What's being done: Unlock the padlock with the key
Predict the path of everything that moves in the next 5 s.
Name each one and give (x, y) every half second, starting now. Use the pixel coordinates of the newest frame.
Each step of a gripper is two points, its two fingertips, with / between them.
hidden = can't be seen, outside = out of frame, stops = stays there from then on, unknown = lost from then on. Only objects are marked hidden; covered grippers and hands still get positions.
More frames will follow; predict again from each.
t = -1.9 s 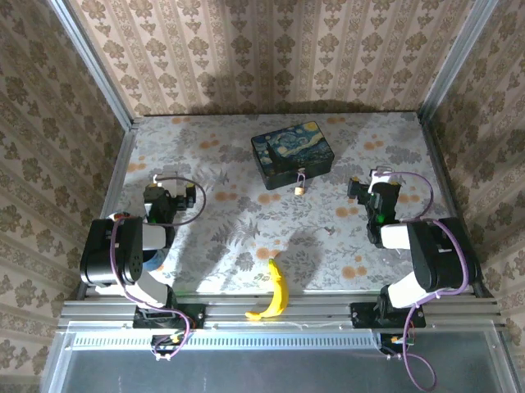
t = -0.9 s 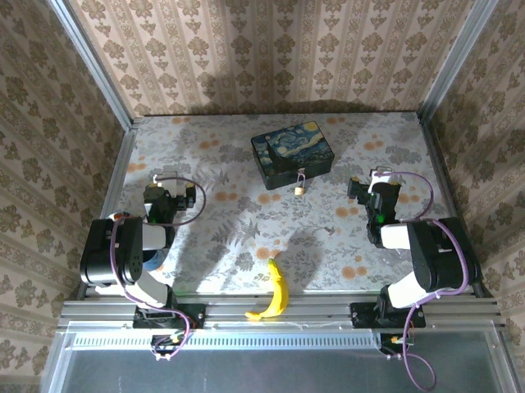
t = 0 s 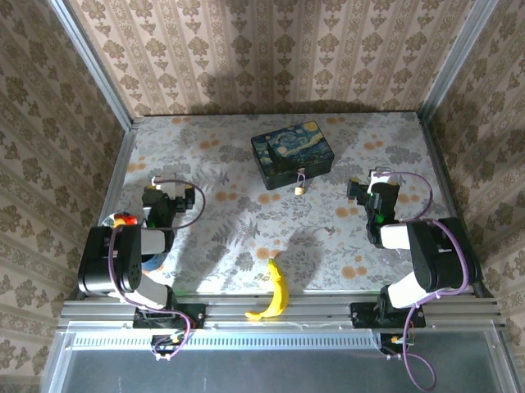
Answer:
robot's left gripper: (159, 185)/(188, 185) (148, 178)/(179, 177) (161, 188)/(190, 183) (178, 196)/(205, 191) (179, 200)/(205, 194) stops
robot's right gripper: (357, 180)/(386, 183) (362, 173)/(393, 177) (361, 197)/(384, 201) (340, 224)/(354, 226) (327, 227)/(340, 228) (322, 225)/(333, 226) (327, 227)/(335, 228) (332, 233)/(337, 233) (334, 235)/(340, 236) stops

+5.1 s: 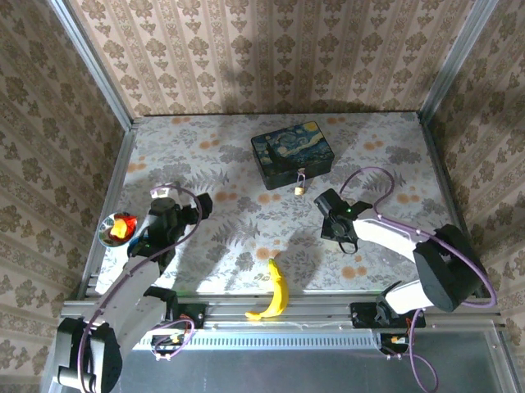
small metal key: hidden hidden hidden hidden hidden (275, 212) (276, 211) (278, 210) (277, 210) (280, 211) (284, 207)
robot's left gripper: (178, 202)/(204, 195) (181, 198)/(206, 190) (203, 203)/(225, 195) (221, 205)/(241, 199) (238, 201)/(256, 197) (243, 205)/(256, 204) (264, 214)/(274, 219) (276, 204)/(284, 209) (281, 208)/(282, 209) (276, 202)/(277, 202) (262, 201)/(271, 209)
robot's right gripper: (337, 233)/(337, 233) (328, 224)/(328, 224) (298, 213)/(298, 213) (280, 207)/(280, 207) (277, 203)/(277, 203) (281, 200)/(281, 200) (284, 196)/(284, 196) stops

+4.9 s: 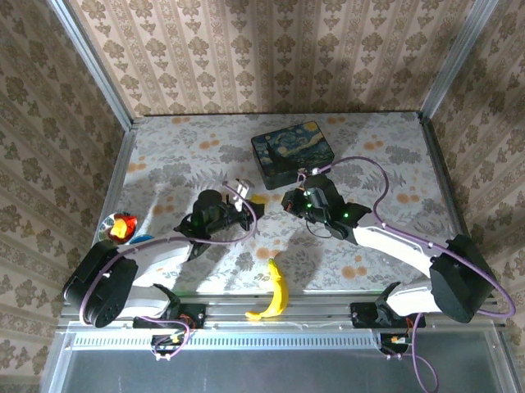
small metal key: (284, 208) (285, 202) (284, 200) (283, 200) (281, 200) (274, 204) (266, 211) (265, 220) (263, 225) stops
robot's left gripper: (264, 199)/(267, 202) (276, 209)/(285, 219) (284, 197)/(292, 205) (286, 197)/(289, 200) (283, 200)/(283, 200) (272, 204)/(273, 205) (263, 211)/(264, 211) (263, 221)/(263, 222) (260, 226)/(260, 227) stops
robot's right gripper: (284, 199)/(284, 199) (286, 196)/(286, 196) (286, 195)/(286, 195) (287, 195)/(287, 195) (286, 196)/(286, 196) (281, 196)/(282, 197) (279, 193)/(284, 195) (277, 209)/(283, 203) (274, 221)/(279, 212) (266, 222)/(269, 213) (262, 227)/(264, 219)

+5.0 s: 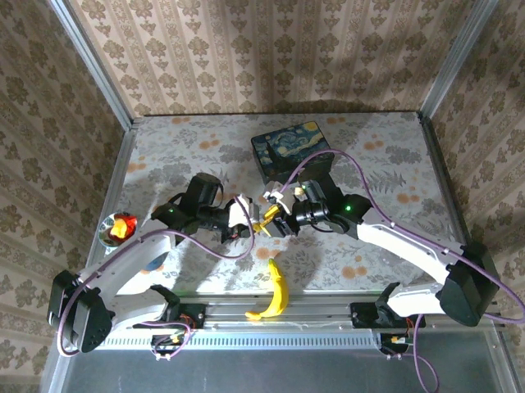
small metal key: (262, 227) (260, 227) (261, 224) (267, 209) (262, 202) (262, 202) (261, 201) (260, 201) (261, 200) (259, 198) (256, 191)
robot's left gripper: (261, 228)/(261, 229) (261, 227)/(261, 228) (258, 217)/(260, 230) (233, 186)/(249, 204) (253, 198)/(260, 205) (259, 194)/(262, 198) (260, 197)/(261, 200) (260, 196)/(262, 198) (260, 196)/(260, 197) (253, 193)/(254, 193) (252, 185)/(253, 185)
robot's right gripper: (262, 227)/(264, 219) (261, 228)/(264, 221) (264, 222)/(264, 222) (274, 210)/(274, 210) (268, 203)/(268, 203) (265, 202)/(265, 202) (264, 200)/(264, 200) (263, 201)/(263, 201) (264, 201)/(264, 201) (268, 204)/(274, 196) (274, 208)/(286, 194)

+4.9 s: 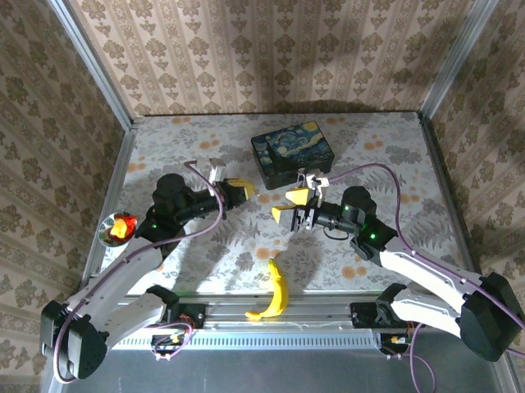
small metal key: (256, 192) (256, 188) (256, 186) (255, 186) (255, 187) (257, 187) (299, 176) (341, 164) hidden hidden hidden
robot's left gripper: (252, 186)/(252, 186) (252, 180)/(252, 181) (252, 179)/(252, 180) (253, 180)/(253, 180) (253, 180)/(254, 180) (249, 178)/(253, 181) (225, 171)/(248, 175) (223, 181)/(250, 181) (228, 182)/(254, 180) (235, 177)/(260, 173) (248, 159)/(269, 154)
robot's right gripper: (274, 209)/(287, 195) (269, 204)/(278, 192) (263, 198)/(267, 189) (256, 191)/(258, 185) (257, 189)/(257, 188) (258, 190)/(258, 190) (301, 178)/(301, 178) (348, 169)/(348, 169) (352, 162)/(352, 162) (344, 150)/(344, 150) (335, 142)/(335, 142)

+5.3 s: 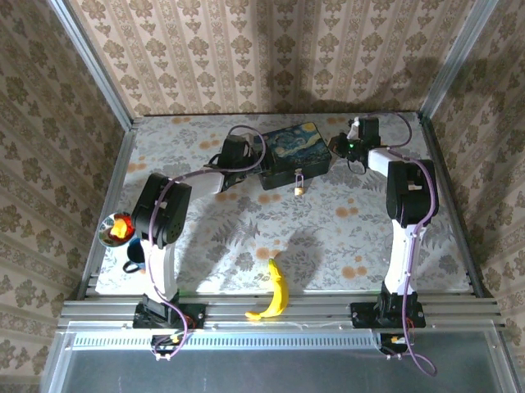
Starry Night tin box: (290, 155) (280, 165) (264, 181) (263, 177) (260, 179) stops
brass padlock: (299, 187) (293, 195) (279, 210) (277, 208) (276, 208) hidden hidden hidden hidden hidden hidden
robot's left gripper: (256, 163)/(271, 158) (245, 171)/(258, 167) (229, 190)/(242, 186) (227, 186)/(241, 181) (220, 190)/(243, 181) (228, 203)/(257, 200) (254, 210)/(282, 208) (260, 209)/(287, 204) (256, 213)/(282, 209) (247, 220)/(274, 218) (257, 210)/(280, 209)
robot's right gripper: (328, 145)/(328, 145) (317, 158)/(317, 158) (302, 172)/(302, 172) (301, 166)/(301, 166) (303, 164)/(303, 164) (328, 181)/(328, 181) (341, 192)/(341, 192) (343, 196)/(343, 196) stops

